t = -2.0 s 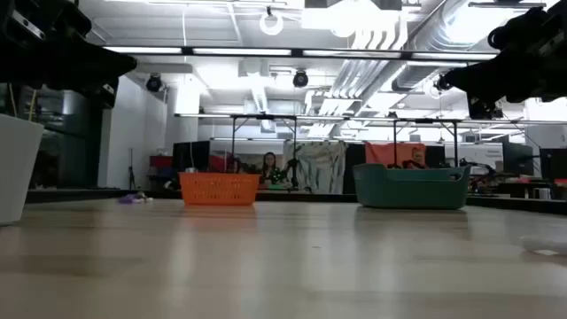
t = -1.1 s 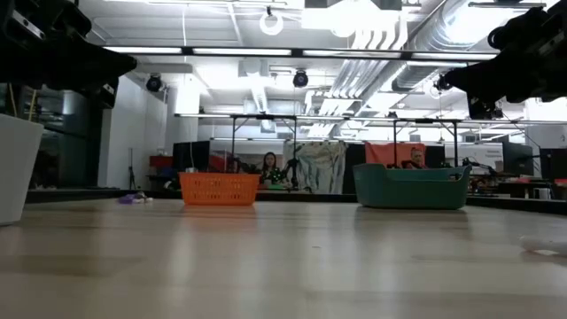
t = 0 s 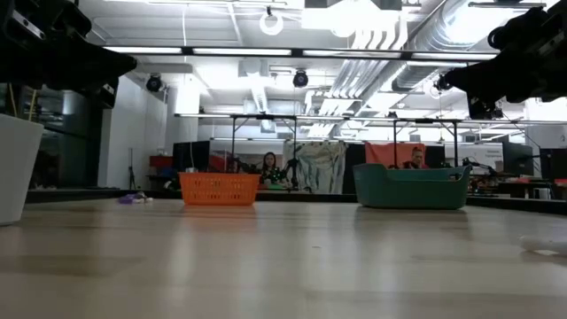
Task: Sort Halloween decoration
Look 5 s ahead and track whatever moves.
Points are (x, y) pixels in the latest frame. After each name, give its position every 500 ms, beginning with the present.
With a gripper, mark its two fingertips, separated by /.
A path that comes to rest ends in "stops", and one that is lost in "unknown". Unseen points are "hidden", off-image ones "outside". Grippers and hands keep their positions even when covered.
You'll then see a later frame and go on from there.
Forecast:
robot's right gripper: (446, 79)/(446, 79) (446, 79)/(446, 79) (446, 79)/(446, 79) (446, 23)/(446, 23) outside (442, 29)/(437, 48) outside outside outside outside outside/(552, 226)

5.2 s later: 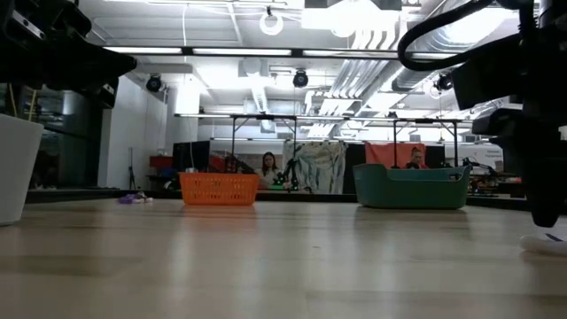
white toy bone: (547, 245) (532, 247) (517, 248) (501, 250) (488, 250) (483, 251) (487, 251) (486, 251) (490, 251) (491, 251) (482, 251)
purple toy spider: (562, 240) (556, 241) (551, 243) (546, 244) stops
robot's right gripper: outside/(548, 226) outside outside (408, 66)/(406, 70) outside/(374, 4) (383, 76)/(387, 78) (412, 162)/(418, 163) (420, 195)/(427, 197) (419, 196)/(432, 198) (393, 166)/(409, 169) (351, 74)/(359, 83)

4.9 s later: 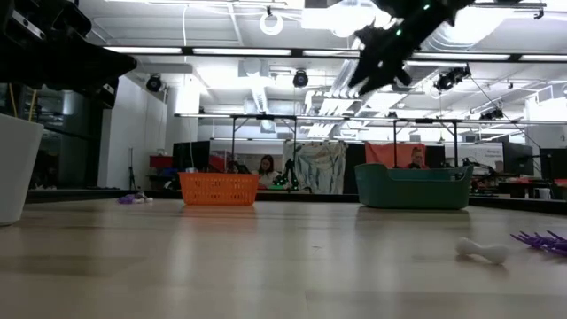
robot's left gripper: (134, 65)/(134, 65) (134, 29)/(134, 29) (138, 31)/(138, 31) (138, 31)/(138, 31) (155, 14)/(155, 14) outside outside outside outside outside outside
robot's right gripper: (350, 86)/(358, 93) (374, 8)/(372, 25) (373, 25)/(372, 26) (374, 20)/(374, 22) (374, 19)/(373, 22) outside/(373, 0) outside outside outside outside outside

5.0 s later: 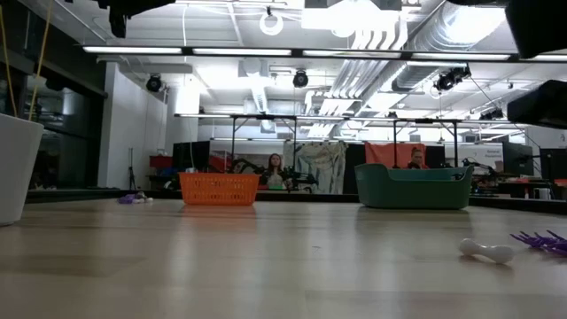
robot's left gripper: outside outside outside outside outside outside outside (191, 10)/(191, 6) stops
robot's right gripper: outside outside outside outside outside (338, 58)/(338, 65) (317, 6)/(317, 15) (317, 6)/(317, 14) (355, 88)/(360, 90) (398, 159)/(407, 161) (410, 192)/(419, 192)

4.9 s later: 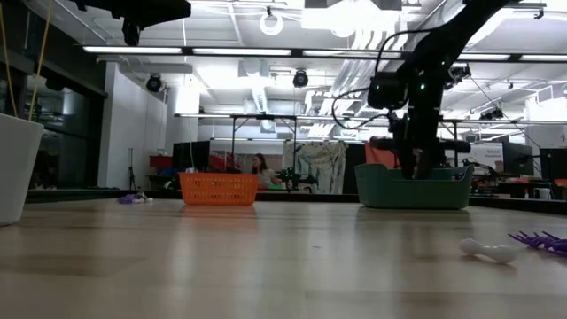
robot's left gripper: (191, 12)/(192, 8) (191, 12)/(192, 8) (191, 12)/(192, 8) (191, 12)/(192, 8) (191, 12)/(192, 8) (191, 12)/(192, 9) (191, 12)/(192, 8) (191, 12)/(192, 8) (191, 13)/(192, 9) (168, 66)/(175, 62) (136, 151)/(148, 152)
robot's right gripper: (408, 187)/(417, 188) (412, 197)/(421, 197) (412, 197)/(422, 197) (411, 197)/(422, 197) (393, 169)/(415, 172) (361, 20)/(365, 42) outside outside outside (364, 21)/(364, 21) (358, 35)/(358, 36)

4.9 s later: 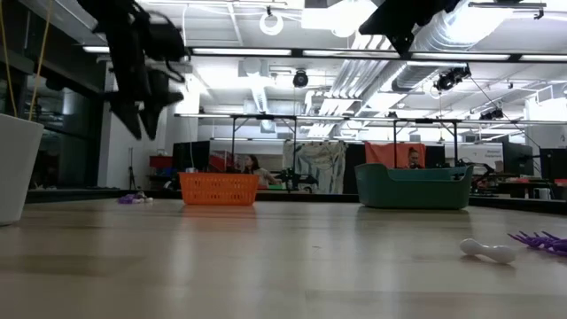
purple toy spider: (128, 199) (128, 199) (128, 199) (128, 199) (121, 200) (114, 201) (108, 201) stops
white toy bone: (139, 201) (139, 201) (139, 201) (139, 201) (152, 202) (166, 203) (177, 204) (180, 204) stops
robot's left gripper: (139, 140)/(151, 141) (131, 181)/(144, 183) (134, 194)/(147, 196) (137, 196)/(149, 198) (129, 197)/(137, 199) (131, 186)/(138, 188) (139, 187)/(142, 188) (134, 186)/(136, 188) (123, 192)/(124, 194) (130, 196)/(131, 198) (121, 203)/(122, 205)
robot's right gripper: (360, 31)/(360, 31) (352, 51)/(352, 52) stops

